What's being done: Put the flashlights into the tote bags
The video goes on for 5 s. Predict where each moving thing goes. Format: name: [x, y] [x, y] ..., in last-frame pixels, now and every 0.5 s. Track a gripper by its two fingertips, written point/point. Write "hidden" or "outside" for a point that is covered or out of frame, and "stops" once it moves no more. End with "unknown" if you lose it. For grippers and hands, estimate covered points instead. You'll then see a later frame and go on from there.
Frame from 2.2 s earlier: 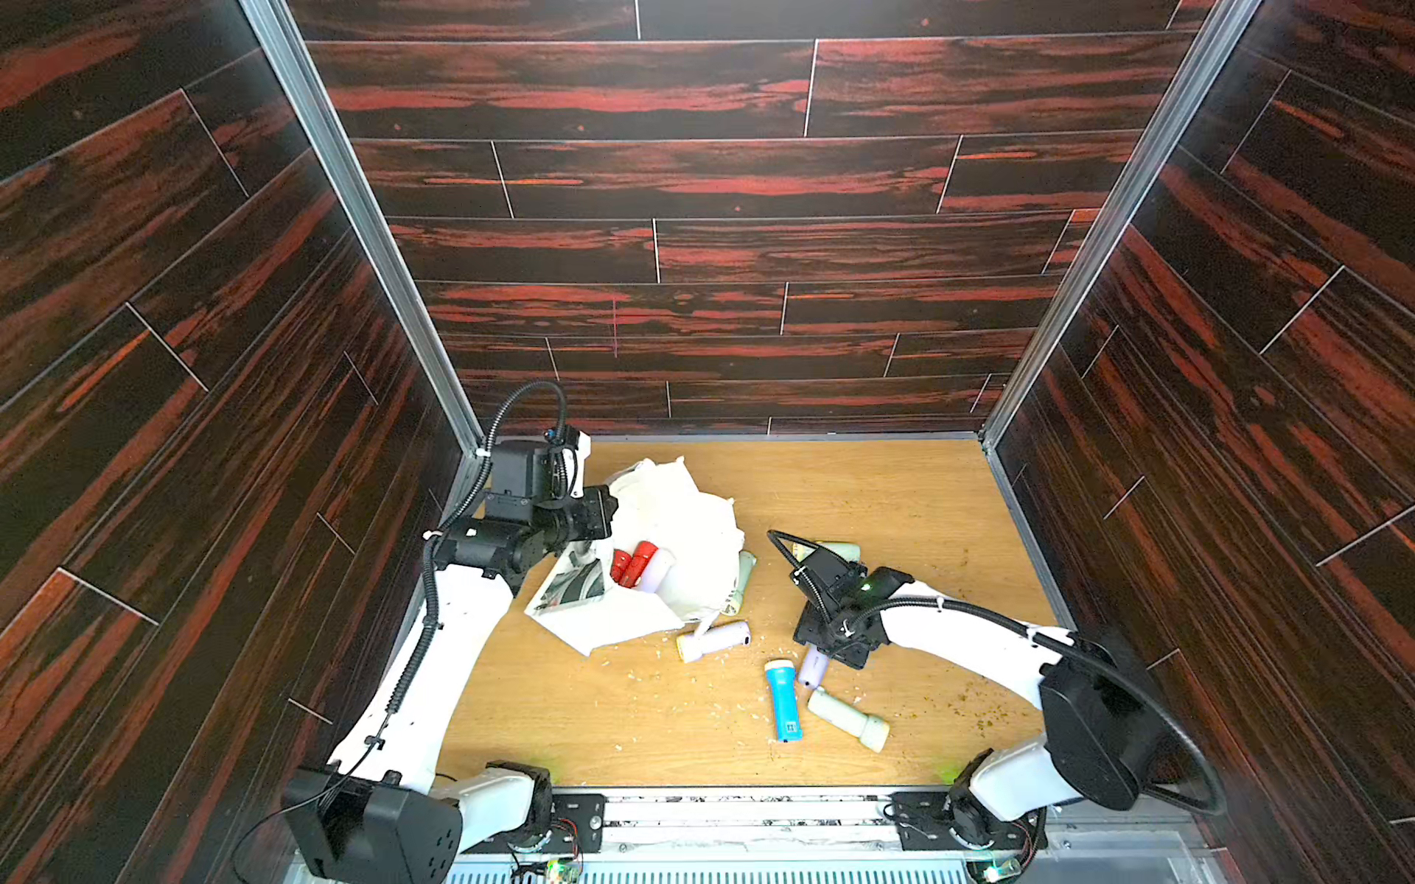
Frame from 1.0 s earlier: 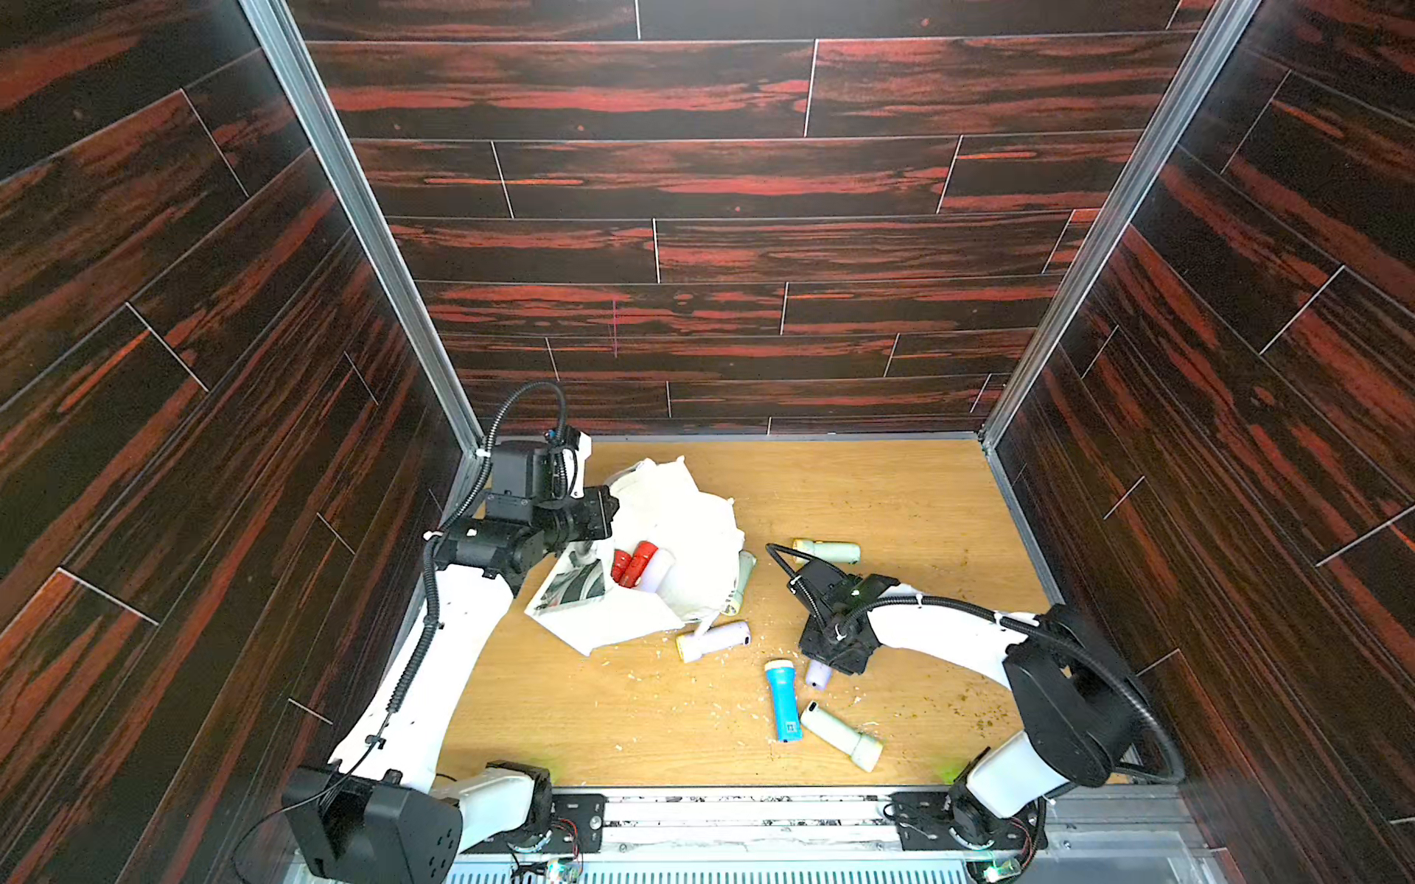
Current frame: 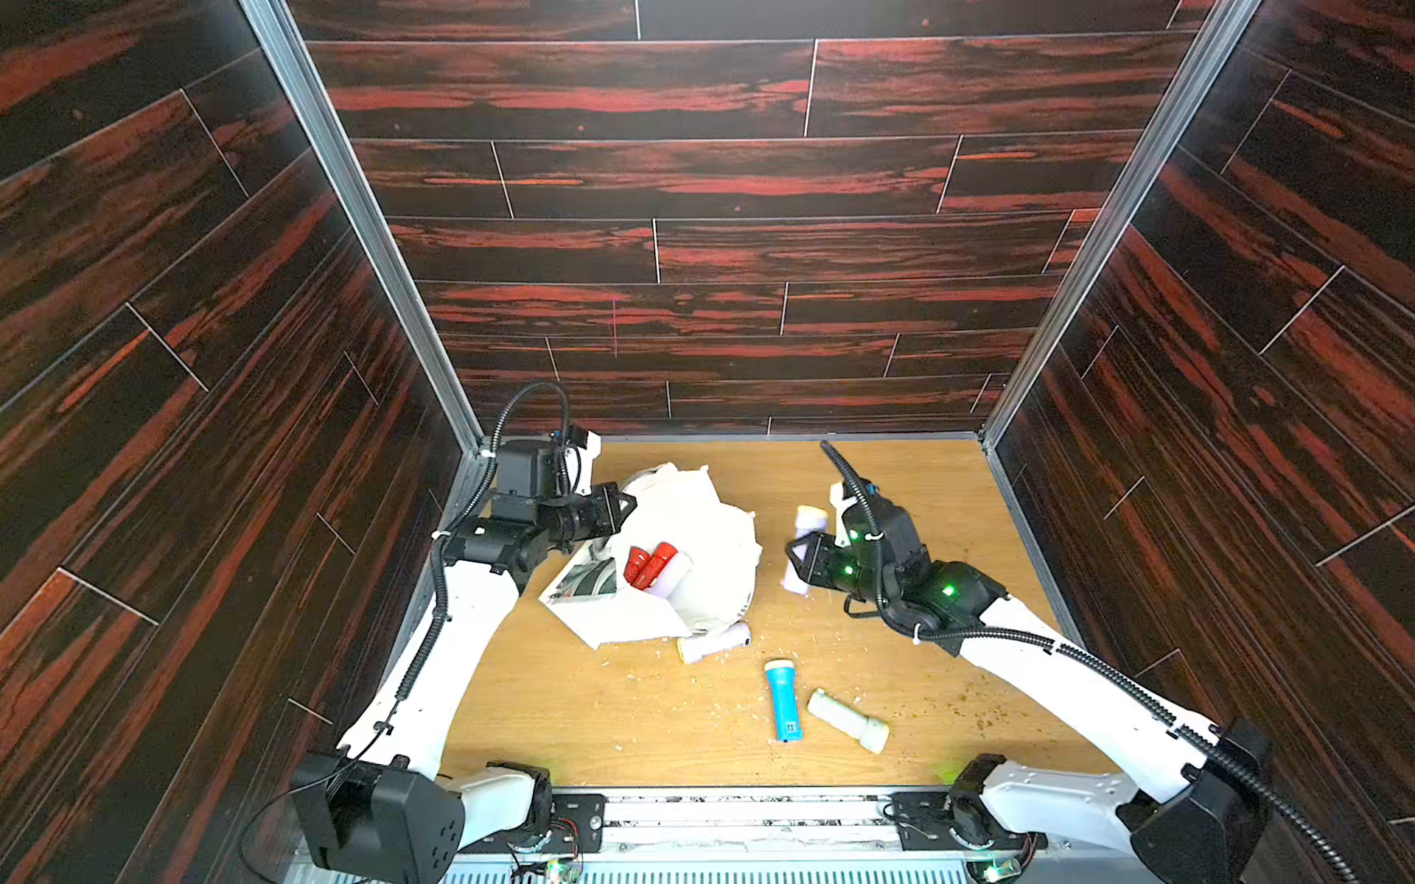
white tote bag with leaf print: [657, 559] [655, 558] [653, 558] [649, 559] [646, 557] [638, 555] [632, 553] stops
lavender flashlight: [805, 550] [741, 541] [698, 540] [674, 546] [659, 546] stops
robot's left gripper: [634, 503]/[636, 502] [635, 501]/[638, 501] [635, 501]/[637, 501] [634, 501]/[636, 500] [625, 499]/[628, 498] [620, 499]/[622, 498] [617, 500]/[620, 499] [616, 501]/[618, 500] [615, 501]/[617, 500] [603, 505]/[606, 505] [587, 506]/[590, 505]
robot's right gripper: [797, 543]/[814, 547] [720, 538]/[737, 535] [681, 546]/[699, 540] [663, 550]/[681, 544] [645, 542]/[662, 540] [640, 542]/[658, 544] [642, 553]/[660, 555] [640, 554]/[662, 557] [635, 548]/[671, 551] [669, 515]/[706, 511] [808, 525]/[841, 535]

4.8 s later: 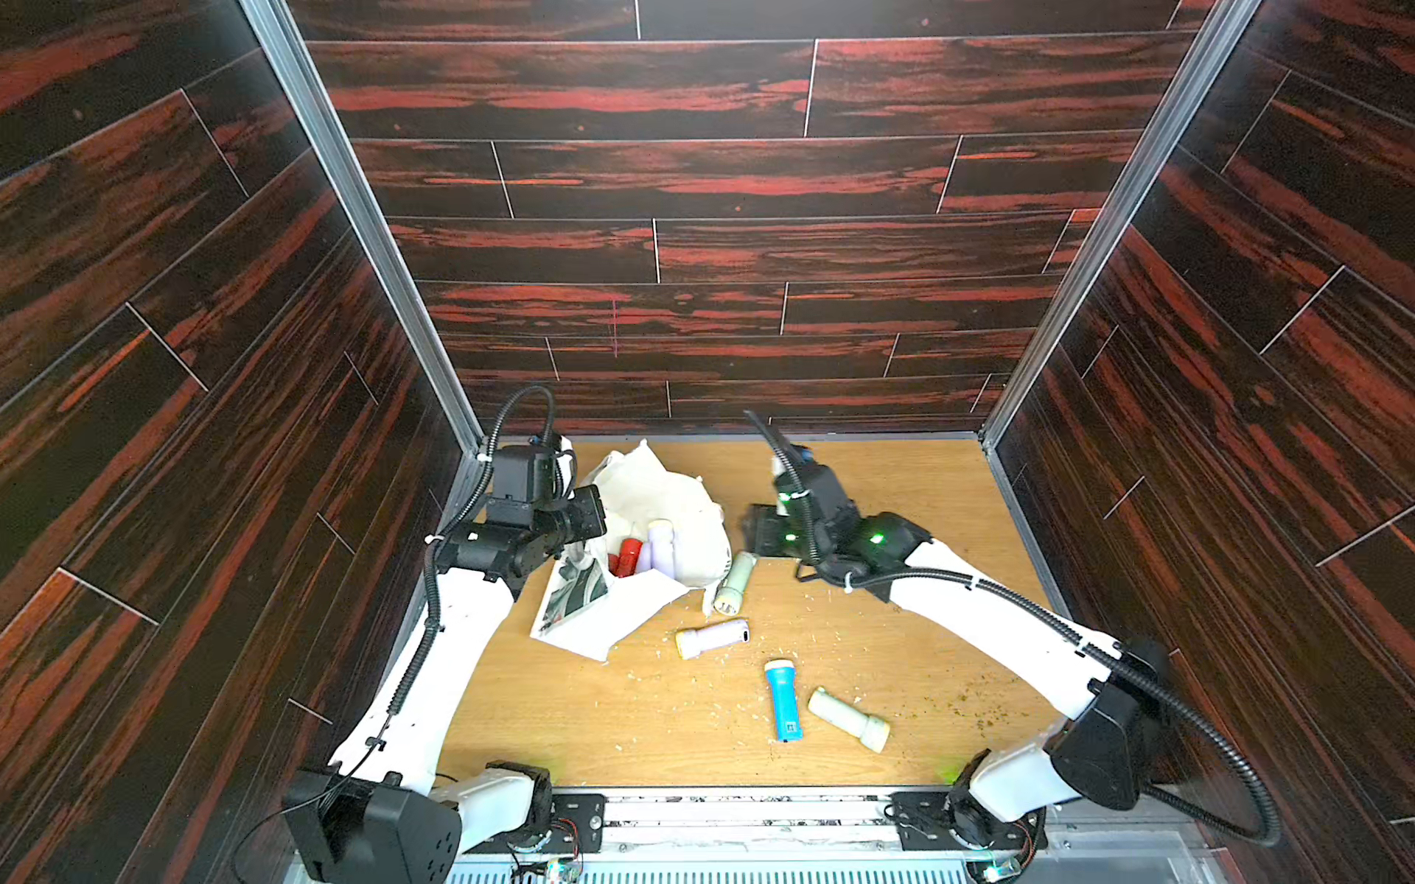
robot's left gripper: [597, 506]/[599, 505] [584, 507]/[587, 506] [573, 508]/[576, 507] [560, 507]/[563, 506] [565, 508]/[568, 506] [568, 506]/[571, 505] stops
robot's right gripper: [752, 516]/[787, 519] [831, 517]/[867, 528] [821, 504]/[858, 518] [815, 514]/[852, 528] [814, 523]/[850, 540] [811, 542]/[846, 560] [800, 550]/[836, 558] [806, 553]/[835, 553] [811, 557]/[836, 555] stops

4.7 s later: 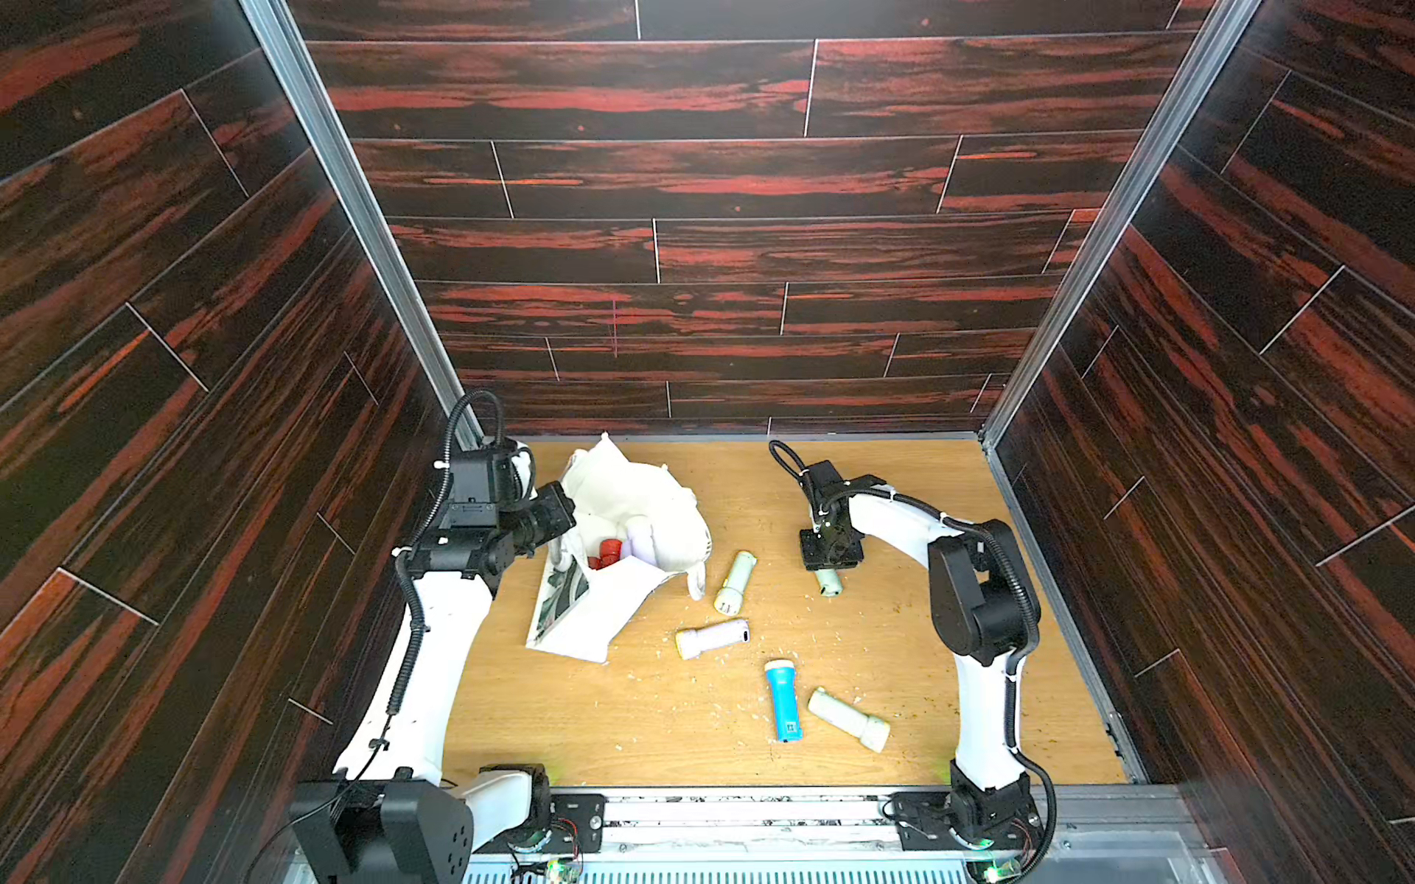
lavender flashlight: [641, 541] [649, 549] [656, 556] [661, 564] [662, 568] [661, 567] [661, 566] hidden hidden hidden [652, 548]
green flashlight with yellow rim: [825, 564] [789, 545] [754, 527] [699, 532] [665, 542] [654, 549] [648, 545] [643, 544] [640, 544] [632, 549] [619, 555]
robot's left gripper: [569, 506]/[572, 505] [587, 503]/[589, 502] [603, 502]/[605, 501] [617, 504]/[619, 503] [617, 502]/[619, 501] [616, 499]/[618, 498] [615, 498]/[617, 497] [611, 497]/[613, 496] [610, 500]/[612, 498] [606, 503]/[609, 501] [591, 510]/[594, 509]
robot's right gripper: [813, 560]/[834, 558] [819, 554]/[838, 554] [754, 519]/[772, 515] [678, 532]/[695, 523] [658, 546]/[675, 537] [643, 548]/[660, 541] [634, 548]/[651, 547] [627, 554]/[645, 554] [628, 560]/[646, 561] [620, 558]/[653, 558] [637, 527]/[671, 521]

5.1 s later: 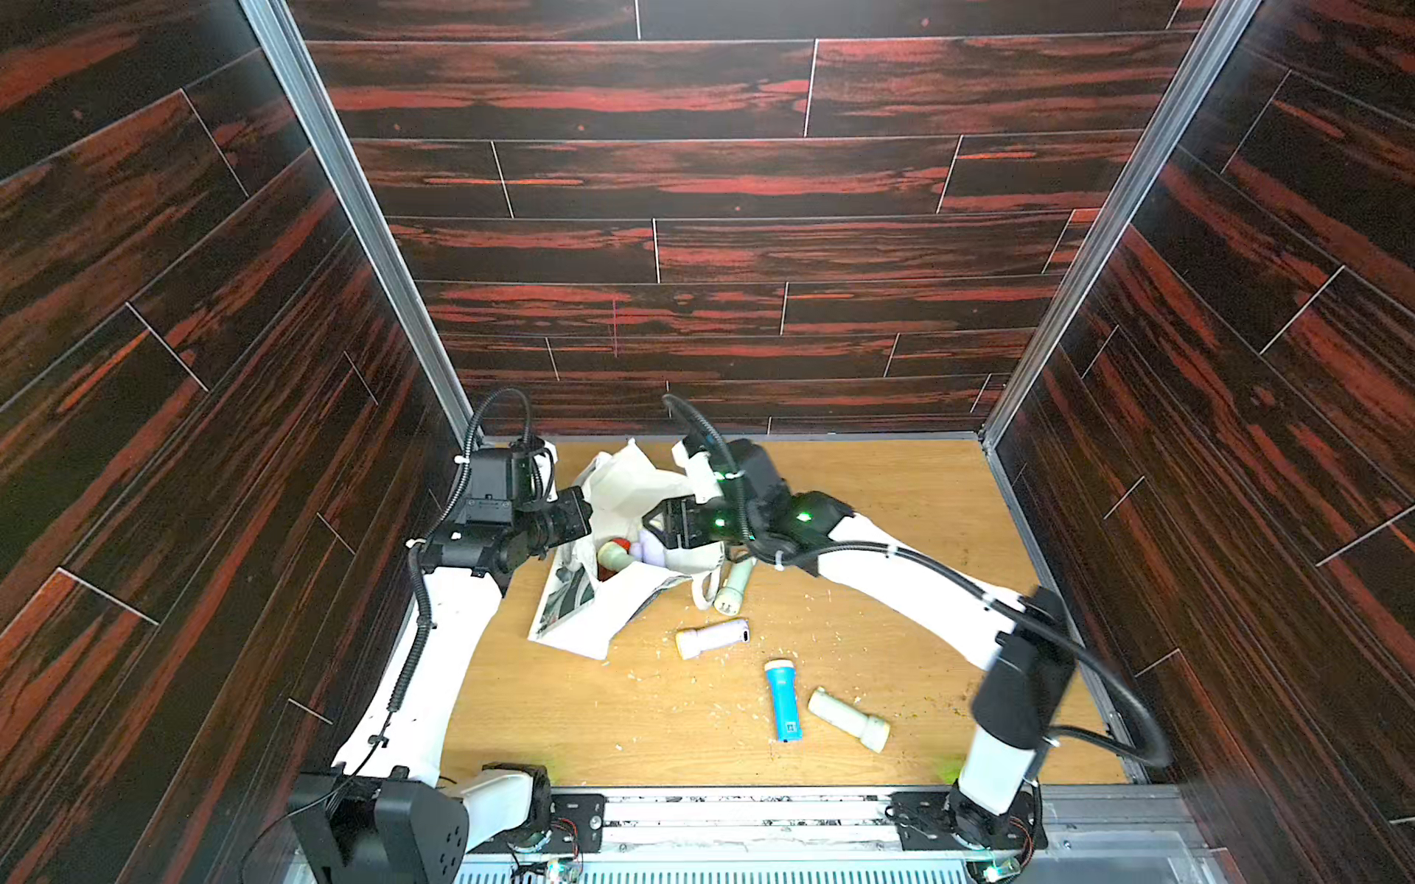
green flashlight with yellow rim: [617, 557] [606, 555] [590, 552] [589, 552] [588, 552] [591, 552] [600, 552] [611, 555] [620, 559] stops
pale green flashlight: [849, 720] [849, 720] [849, 720] [850, 722] [851, 723] [847, 708] [839, 654] [803, 586] [738, 532] [701, 526] [673, 536]
robot's left gripper: [587, 511]/[590, 510] [564, 513]/[567, 512] [554, 514]/[557, 513] [553, 514]/[556, 514] [554, 515]/[558, 514] [556, 514]/[559, 514] [569, 510]/[572, 509] [595, 505]/[598, 504] [610, 506]/[613, 505] stops
robot's right gripper: [651, 515]/[685, 508] [756, 591]/[788, 585] [814, 682]/[848, 677] [820, 704]/[856, 698] [828, 711]/[859, 706] [832, 710]/[853, 706] [837, 668]/[858, 666] [798, 571]/[820, 570] [721, 523]/[740, 516] [686, 523]/[703, 512] [662, 532]/[677, 520]

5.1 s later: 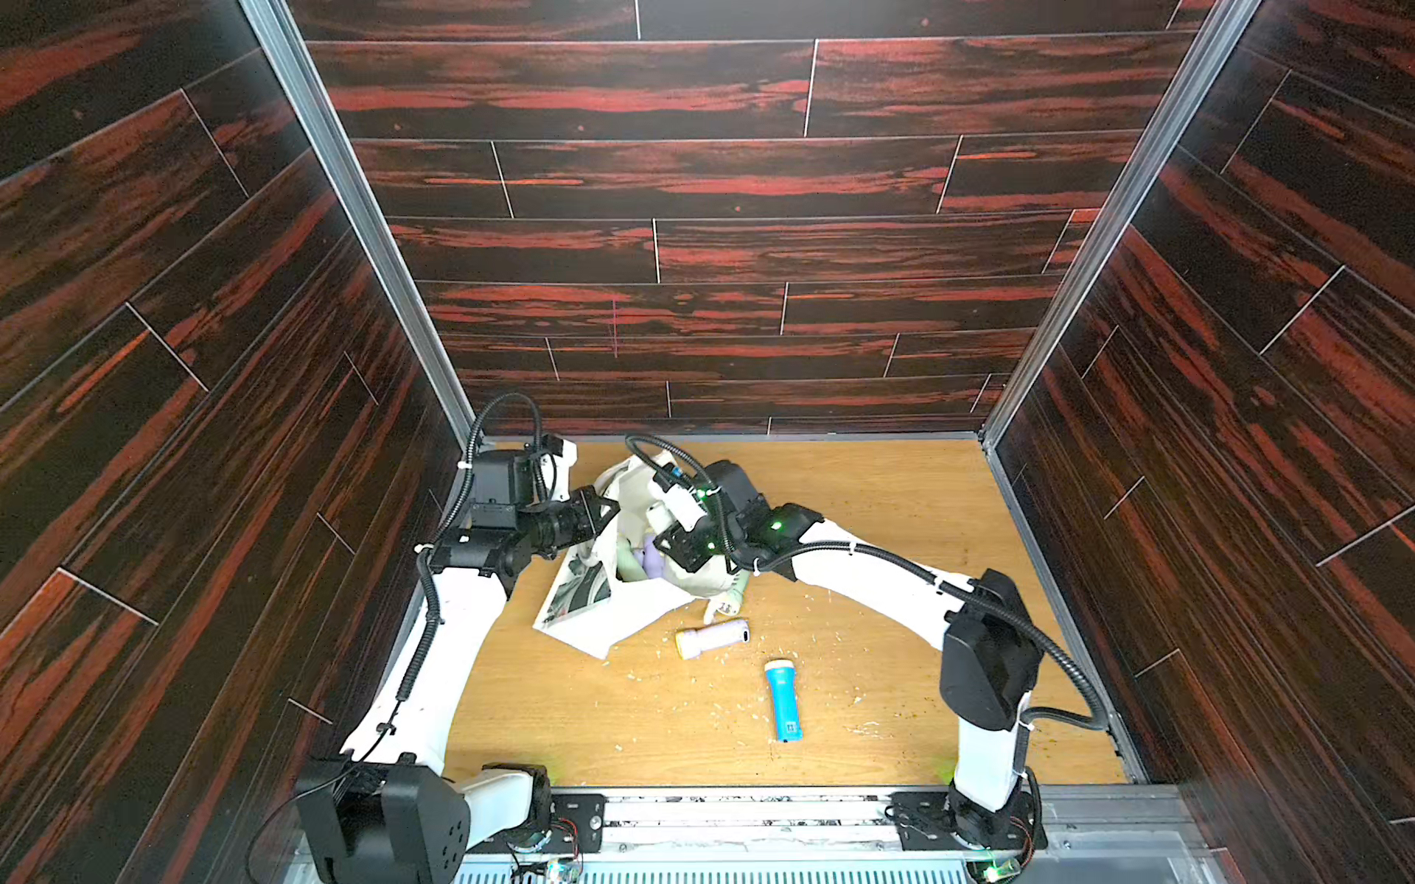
robot's left gripper: [617, 507]/[619, 507] [622, 504]/[624, 503] [625, 502]/[627, 501] [625, 503]/[627, 501] [623, 503]/[624, 501] [621, 502]/[623, 501] [618, 505]/[620, 504] [606, 510]/[608, 510] [575, 515]/[578, 514] [554, 517]/[557, 517] [552, 517]/[555, 516]
robot's right gripper: [660, 536]/[675, 523] [649, 539]/[665, 528] [644, 547]/[661, 539] [638, 551]/[655, 549] [635, 561]/[652, 562] [636, 561]/[656, 563] [632, 556]/[672, 558] [632, 510]/[678, 509] [715, 544]/[764, 539] [772, 641]/[814, 639] [771, 669]/[810, 667]

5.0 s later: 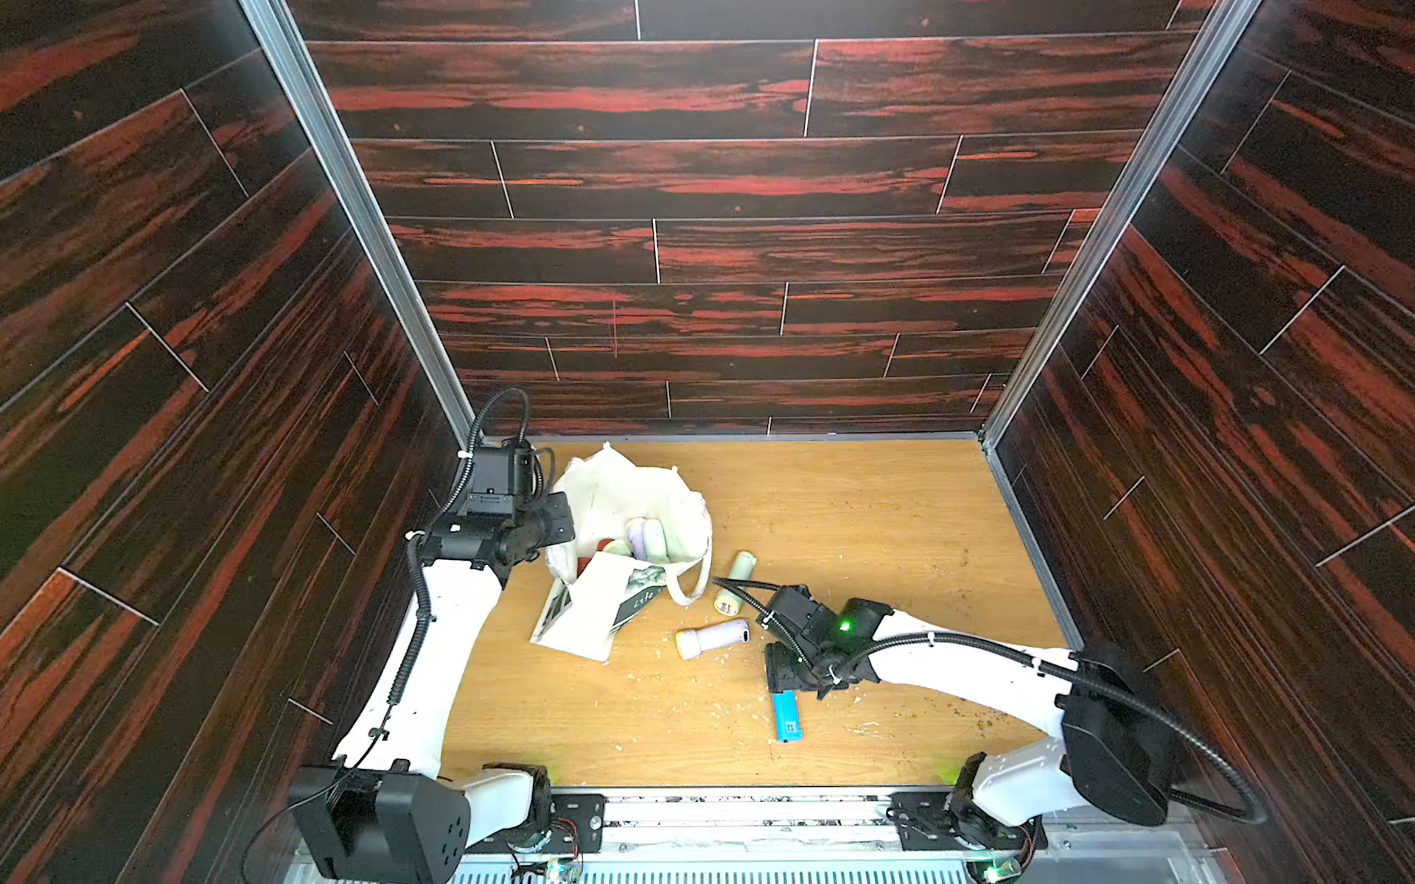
blue flashlight: [783, 701] [783, 701] [783, 701] [788, 695] [792, 650] [777, 586] [733, 540] [696, 530] [678, 537] [666, 543] [659, 548]
robot's left gripper: [552, 517]/[555, 516] [554, 517]/[556, 516] [554, 517]/[557, 516] [557, 517]/[560, 516] [570, 514]/[573, 514] [597, 512]/[600, 512] [606, 512]/[608, 511] [615, 510]/[618, 509] stops
robot's right gripper: [771, 669]/[810, 667] [768, 691]/[802, 687] [770, 695]/[797, 692] [774, 692]/[793, 690] [785, 643]/[805, 642] [771, 574]/[791, 572] [726, 526]/[745, 519] [686, 527]/[702, 516] [669, 534]/[683, 521] [655, 543]/[669, 532] [644, 545]/[659, 539]

